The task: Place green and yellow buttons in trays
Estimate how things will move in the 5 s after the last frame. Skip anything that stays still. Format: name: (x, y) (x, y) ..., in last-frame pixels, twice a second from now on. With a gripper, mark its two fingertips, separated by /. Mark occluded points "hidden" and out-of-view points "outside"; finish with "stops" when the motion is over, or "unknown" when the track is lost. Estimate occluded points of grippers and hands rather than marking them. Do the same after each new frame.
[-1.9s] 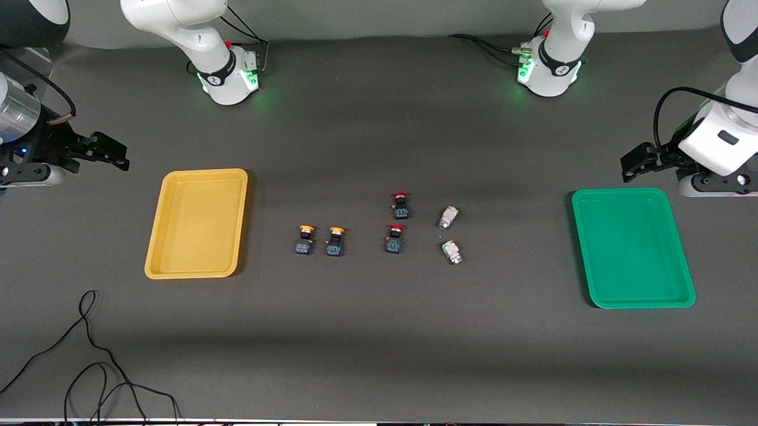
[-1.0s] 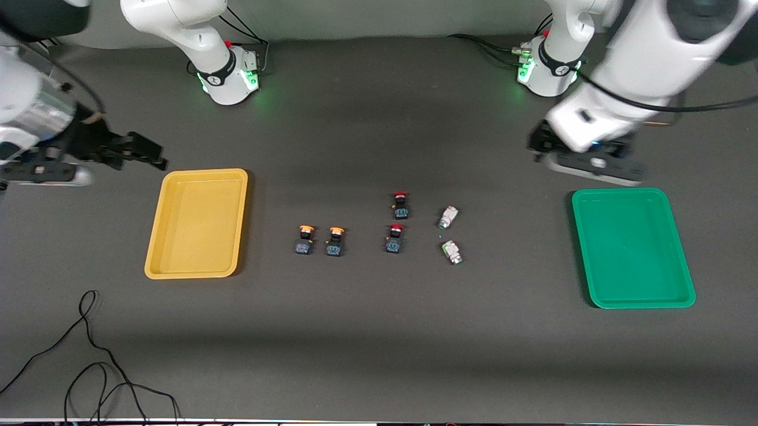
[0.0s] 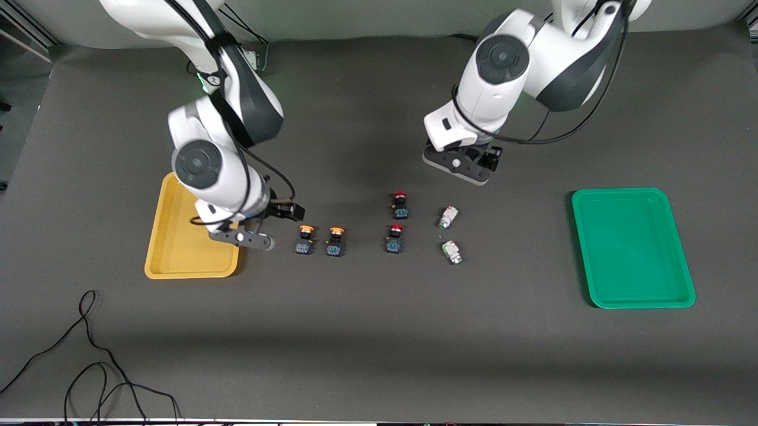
yellow-capped black button: (304, 240) (304, 240) (304, 240) (304, 240) (299, 235) (255, 209) (189, 200) (162, 208) (169, 216) (173, 219) (178, 223)
white-bodied green button: (448, 217) (448, 217) (448, 217) hidden hidden hidden (582, 207) (610, 216) (636, 227) (623, 231) (611, 235)
robot's left gripper: (440, 154)/(477, 169) (443, 177)/(474, 190) (435, 198)/(463, 211) (433, 207)/(460, 219) (444, 216)/(454, 221) (459, 222)/(471, 225) (518, 201)/(532, 201) (623, 205)/(637, 205) (620, 230)/(632, 230) (611, 234)/(622, 233) (595, 237)/(625, 232)
robot's right gripper: (259, 211)/(295, 217) (276, 231)/(308, 238) (286, 239)/(316, 245) (292, 245)/(314, 249) (293, 246)/(306, 249) (258, 216)/(274, 220) (172, 208)/(188, 209) (150, 221)/(165, 219) (168, 225)/(181, 223) (170, 229)/(184, 227) (171, 231)/(185, 230)

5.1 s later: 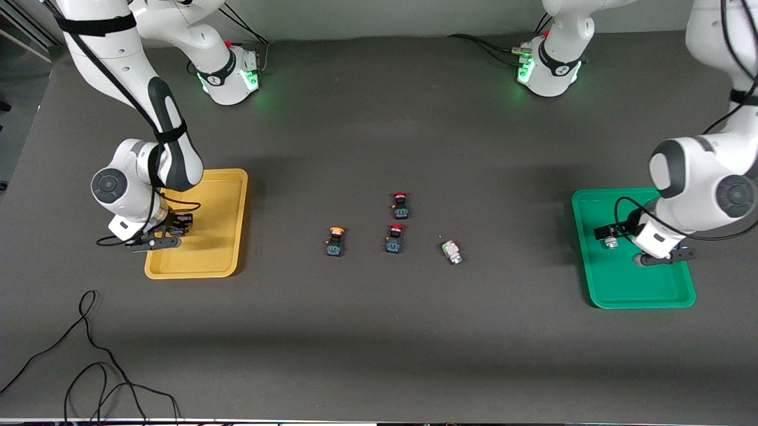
yellow-capped black button: (335, 241) (335, 241) (335, 241) (335, 241) (335, 241) (336, 241) (337, 241) (337, 241) (308, 233) (223, 220) (190, 220)
white-bodied green button: (451, 251) (451, 251) (451, 251) (451, 251) (451, 251) (453, 247) (457, 242) (460, 236) (575, 228) (683, 220) (667, 236)
robot's left gripper: (598, 236)/(630, 231) (614, 223)/(656, 222) (551, 220)/(594, 222) (456, 221)/(492, 211) (448, 243)/(479, 230) (440, 254)/(468, 243) (443, 253)/(456, 248) (460, 243)/(471, 238) (560, 220)/(574, 219) (679, 211)/(694, 212) (658, 231)/(670, 232)
robot's right gripper: (172, 231)/(185, 230) (166, 230)/(193, 228) (175, 225)/(205, 224) (208, 222)/(239, 226) (276, 222)/(307, 231) (310, 237)/(340, 245) (315, 243)/(344, 251) (325, 248)/(338, 251) (305, 244)/(318, 248) (213, 226)/(228, 229) (184, 226)/(197, 226)

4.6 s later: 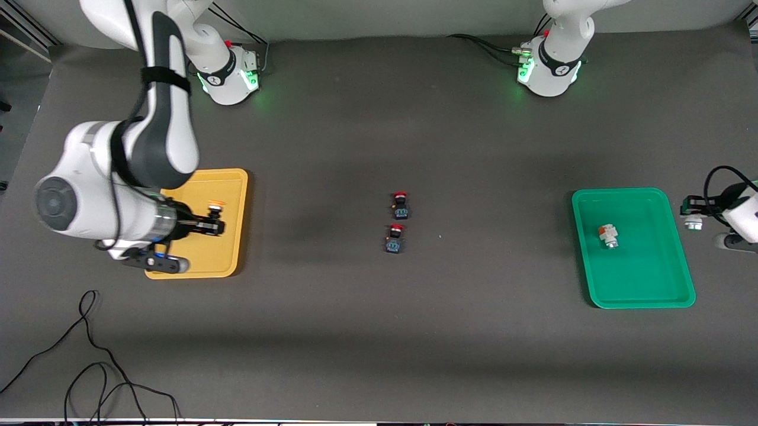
yellow-capped black button: (213, 219) (187, 220) (198, 222) (214, 223) stops
white-bodied green button: (694, 219) (663, 238) (653, 239) stops
robot's left gripper: (683, 211)/(698, 213) (655, 232)/(667, 234) (642, 238)/(668, 239) (682, 224)/(724, 226) (709, 193)/outside (675, 174)/(731, 184) (639, 174)/(694, 184) (637, 177)/(687, 178) (639, 176)/(689, 176) (643, 174)/(694, 174) (649, 169)/(701, 169)
robot's right gripper: (206, 225)/(221, 228) (183, 227)/(197, 226) (201, 228)/(213, 227) (211, 230)/(223, 229) (195, 231)/(223, 228) (151, 210)/(184, 207) (85, 179)/(127, 176) (71, 172)/(115, 169) (79, 172)/(123, 168) (81, 175)/(124, 171) (75, 184)/(118, 181)

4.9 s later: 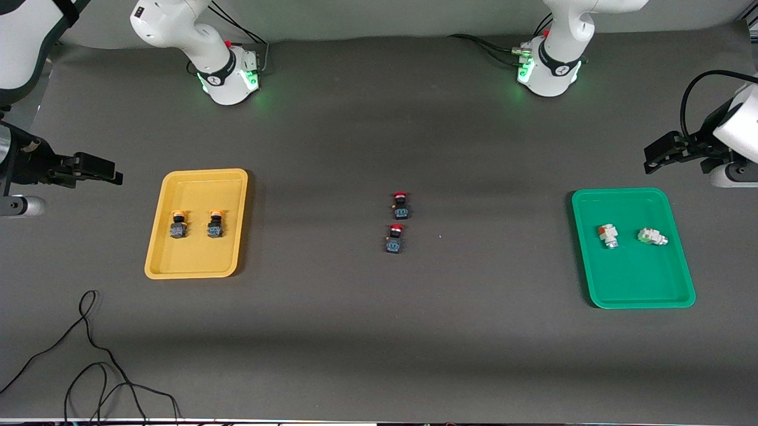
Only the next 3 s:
robot's right gripper: (77, 183)/(120, 180) (70, 196)/(115, 191) (66, 193)/(114, 188) (71, 191)/(119, 187) (66, 187)/(113, 184) (61, 177)/(107, 171) (74, 176)/(121, 171)

